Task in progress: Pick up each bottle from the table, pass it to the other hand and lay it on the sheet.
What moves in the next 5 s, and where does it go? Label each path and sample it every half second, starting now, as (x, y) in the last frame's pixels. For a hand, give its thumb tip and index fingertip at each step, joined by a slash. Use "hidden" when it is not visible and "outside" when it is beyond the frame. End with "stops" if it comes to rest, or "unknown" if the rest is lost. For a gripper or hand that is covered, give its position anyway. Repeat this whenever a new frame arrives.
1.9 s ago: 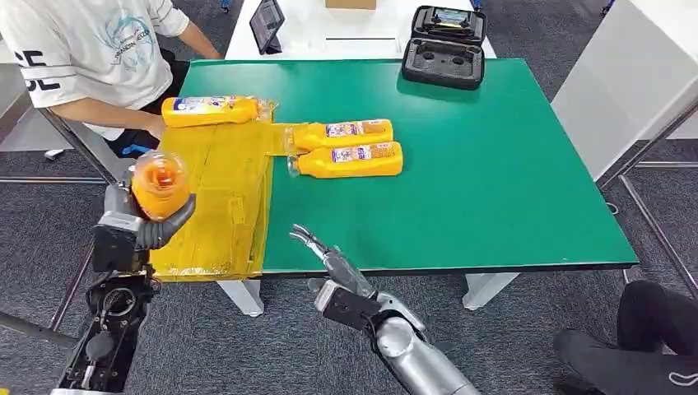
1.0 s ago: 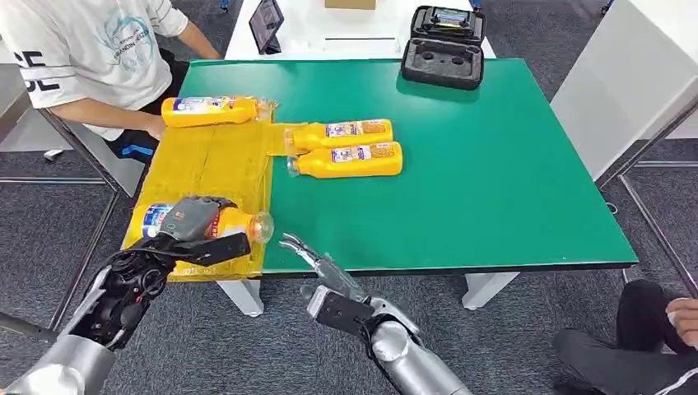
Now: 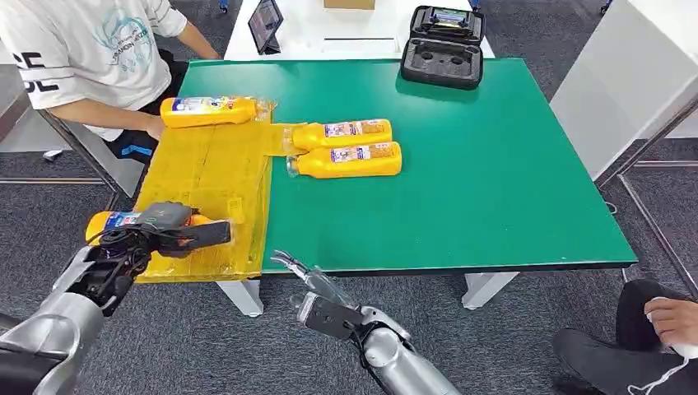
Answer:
orange detergent bottle: (156, 229) (158, 232) (160, 232) (160, 233) (160, 234) (160, 234) (160, 234) (160, 234) (186, 172) (202, 143) (204, 139)
orange detergent bottle: (348, 160) (348, 160) (348, 160) (348, 160) (348, 160) (348, 160) (348, 160) (348, 160) (348, 160) (348, 160) (346, 208)
left robot hand: (185, 254)/(195, 211) (188, 255)/(195, 209) (191, 255)/(205, 201) (208, 254)/(211, 204) (217, 244)/(216, 203) (212, 215)/(214, 169) (203, 218)/(187, 181) (194, 229)/(155, 208) (197, 238)/(148, 220) stops
right robot hand: (291, 300)/(270, 258) (293, 302)/(273, 261) (294, 301)/(277, 262) (296, 297)/(283, 263) (297, 295)/(286, 264) (298, 295)/(287, 266) (299, 296)/(305, 249) (300, 296)/(326, 228) stops
human hand on the left: (167, 128)/(166, 141) (167, 128)/(166, 141) (167, 128)/(166, 141) (167, 128)/(166, 141) (167, 128)/(166, 141) (167, 128)/(166, 141) (154, 156)/(147, 172) (137, 192)/(123, 211) (160, 149)/(155, 164) (265, 134)/(270, 152) (290, 194)/(297, 212)
human hand on the right: (657, 300)/(646, 309) (654, 302)/(642, 310) (660, 303)/(648, 309) (669, 300)/(658, 305) (679, 292)/(666, 296) outside outside outside outside outside outside

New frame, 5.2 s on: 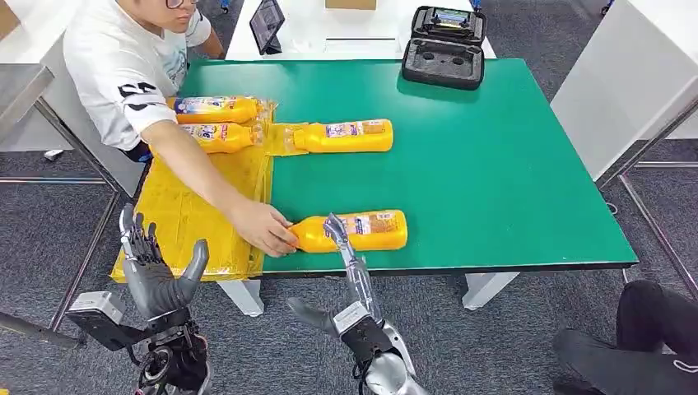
left robot hand: (202, 241)/(153, 224) (203, 244)/(155, 227) (206, 248)/(158, 230) (205, 252)/(153, 235) (199, 256)/(146, 239) (195, 254)/(144, 240) (195, 253)/(144, 239) stops
right robot hand: (288, 300)/(324, 224) (288, 302)/(322, 225) (288, 306)/(318, 228) (317, 265)/(332, 192) (347, 234)/(351, 168) (365, 231)/(363, 171) (374, 242)/(366, 186) (380, 252)/(370, 200) (386, 260)/(373, 211) (388, 263)/(376, 214) (387, 262)/(379, 216)
human hand on the left: (291, 225)/(298, 241) (259, 185)/(269, 202) (199, 115)/(213, 134) (203, 104)/(213, 123) (265, 114)/(267, 132) (295, 114)/(306, 125) outside outside outside (178, 85)/(177, 100) (167, 125)/(164, 142)

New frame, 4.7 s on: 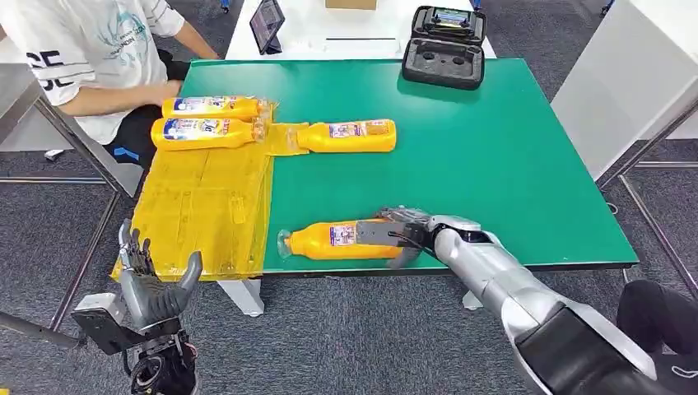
orange detergent bottle: (347, 240) (347, 239) (337, 240) (291, 201) (278, 230) (265, 260) (255, 278) (257, 279) (257, 282) (257, 283) (244, 267)
orange detergent bottle: (344, 136) (344, 136) (344, 136) (344, 136) (349, 139) (354, 141) (361, 236) stops
left robot hand: (196, 253)/(147, 239) (199, 255)/(150, 241) (200, 256)/(152, 242) (199, 263)/(159, 244) (221, 271)/(188, 241) (244, 279)/(216, 238) (265, 298)/(260, 227) (274, 300)/(275, 232) (272, 299)/(275, 247) (272, 298)/(276, 256) (263, 282)/(254, 245)
right robot hand: (388, 264)/(377, 215) (386, 261)/(381, 217) (377, 262)/(374, 217) (329, 239)/(334, 188) (314, 272)/(321, 218) (298, 304)/(309, 249) (298, 323)/(303, 264) (298, 325)/(302, 267) (295, 328)/(300, 269) (294, 330)/(298, 265) (305, 319)/(301, 248)
human hand on the left: (178, 85)/(177, 100) (159, 152)/(156, 170) (159, 152)/(156, 170) (159, 152)/(156, 170) (246, 146)/(238, 164) (333, 141)/(321, 158) (318, 226)/(329, 243) (298, 203)/(300, 232) (219, 137)/(217, 159) (169, 108)/(166, 124) (164, 124)/(164, 138)

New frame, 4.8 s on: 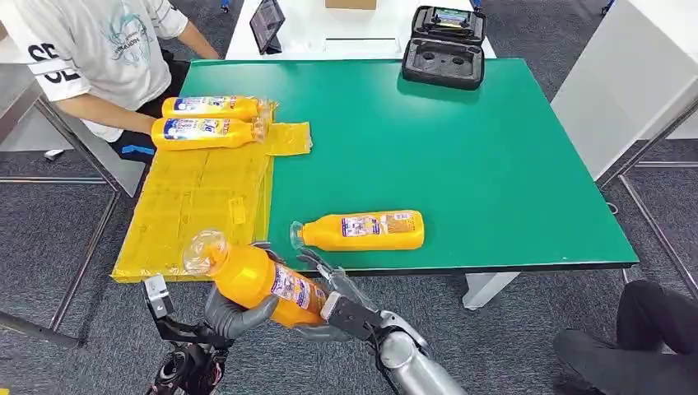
orange detergent bottle: (258, 283) (222, 244) (192, 210) (188, 200) (192, 218) (185, 231) (180, 232) stops
left robot hand: (275, 297)/(277, 256) (246, 260)/(218, 229) (219, 229)/(177, 199) (205, 225)/(205, 175) (212, 239)/(220, 195) (206, 253)/(216, 208) (200, 255)/(213, 213) (196, 258)/(208, 213) (196, 258)/(209, 212) (199, 258)/(213, 206) (204, 257)/(211, 208)
right robot hand: (296, 331)/(297, 256) (320, 301)/(306, 236) (339, 277)/(313, 219) (337, 276)/(309, 219) (332, 277)/(303, 223) (328, 277)/(295, 226) (325, 276)/(293, 227) (322, 277)/(292, 230) (321, 278)/(292, 232) (321, 280)/(293, 233) (321, 282)/(294, 237)
human hand on the right: outside outside outside outside outside (687, 301)/(678, 309) (678, 304)/(669, 312) (671, 306)/(660, 314) (666, 307)/(655, 316) (672, 308)/(661, 317) (677, 305)/(666, 313)

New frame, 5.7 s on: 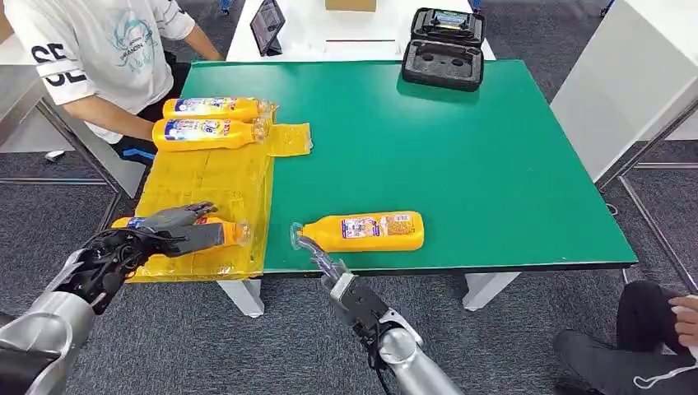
left robot hand: (205, 244)/(216, 208) (207, 213)/(216, 172) (190, 211)/(170, 178) (172, 209)/(124, 184) (162, 211)/(96, 191) (164, 220)/(94, 199) (167, 227)/(97, 206) (171, 228)/(104, 209) (176, 229)/(111, 213) (177, 230)/(115, 215) (180, 231)/(121, 217)
right robot hand: (323, 280)/(297, 240) (327, 290)/(306, 255) (326, 275)/(318, 229) (325, 260)/(330, 202) (329, 246)/(340, 182) (341, 233)/(348, 169) (357, 230)/(359, 169) (375, 241)/(371, 186) (377, 251)/(371, 198) (378, 253)/(372, 201) (382, 254)/(376, 203)
human hand on the right: (681, 297)/(670, 301) (694, 291)/(685, 303) outside outside outside outside outside outside outside outside outside

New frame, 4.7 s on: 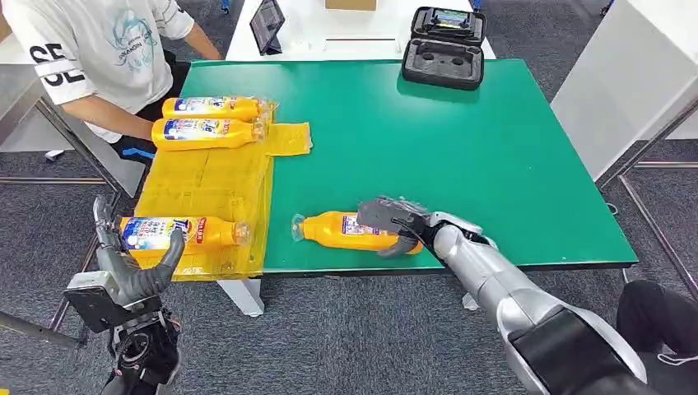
orange detergent bottle: (178, 235) (178, 235) (177, 235) (177, 235) (177, 235) (177, 235) (177, 235) (177, 234) (179, 223) (187, 172) (192, 164)
orange detergent bottle: (361, 231) (360, 224) (358, 224) (358, 224) (359, 224) (322, 179) (310, 177) (282, 215) (260, 252) (260, 268) (261, 271)
left robot hand: (178, 230)/(117, 216) (181, 231)/(124, 217) (184, 231)/(131, 219) (184, 231)/(132, 219) (184, 232)/(133, 222) (185, 243)/(140, 226) (192, 250)/(160, 225) (222, 260)/(207, 218) (246, 271)/(231, 213) (268, 302)/(277, 228) (275, 304)/(290, 231)
right robot hand: (378, 253)/(373, 202) (385, 254)/(378, 203) (388, 260)/(382, 211) (388, 259)/(384, 211) (389, 258)/(385, 210) (354, 231)/(360, 174) (339, 234)/(351, 174) (317, 272)/(323, 209) (297, 307)/(302, 243) (298, 321)/(302, 256) (298, 321)/(302, 258)
human hand on the left: outside outside outside outside outside outside outside (161, 135)/(155, 155) (150, 203)/(135, 225) (158, 153)/(149, 169) (149, 137)/(137, 157)

